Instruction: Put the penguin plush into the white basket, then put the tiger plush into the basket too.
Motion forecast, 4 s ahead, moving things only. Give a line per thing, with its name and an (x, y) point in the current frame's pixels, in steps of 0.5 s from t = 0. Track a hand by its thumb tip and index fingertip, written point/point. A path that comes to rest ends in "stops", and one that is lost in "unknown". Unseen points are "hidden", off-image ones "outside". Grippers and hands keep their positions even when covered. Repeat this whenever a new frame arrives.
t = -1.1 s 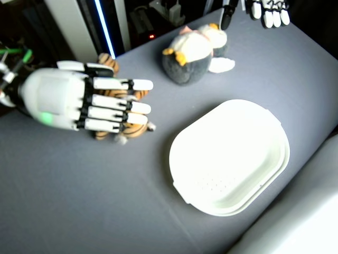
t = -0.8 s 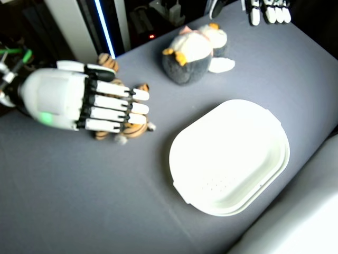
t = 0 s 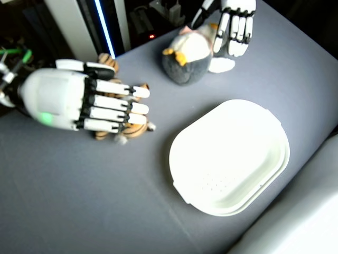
grey and white penguin plush: (196, 55) (210, 53) (245, 74) (262, 102) (262, 111) stops
orange striped tiger plush: (121, 103) (121, 103) (121, 103) (121, 103) (122, 104) (124, 106) (126, 107) (165, 135) (196, 158)
left robot hand: (113, 74)/(148, 93) (114, 75)/(148, 94) (114, 77)/(148, 97) (115, 68)/(151, 73) (116, 66)/(149, 63) (118, 73)/(142, 77) (119, 80)/(135, 91) (168, 100)/(183, 111) (207, 116)/(221, 127)
right robot hand: (193, 27)/(216, 51) (216, 28)/(233, 47) (251, 44)/(271, 57) (253, 63)/(292, 75) (241, 62)/(286, 70) (235, 53)/(272, 56) (228, 43)/(257, 41) (229, 45)/(258, 43) (230, 46)/(259, 45)

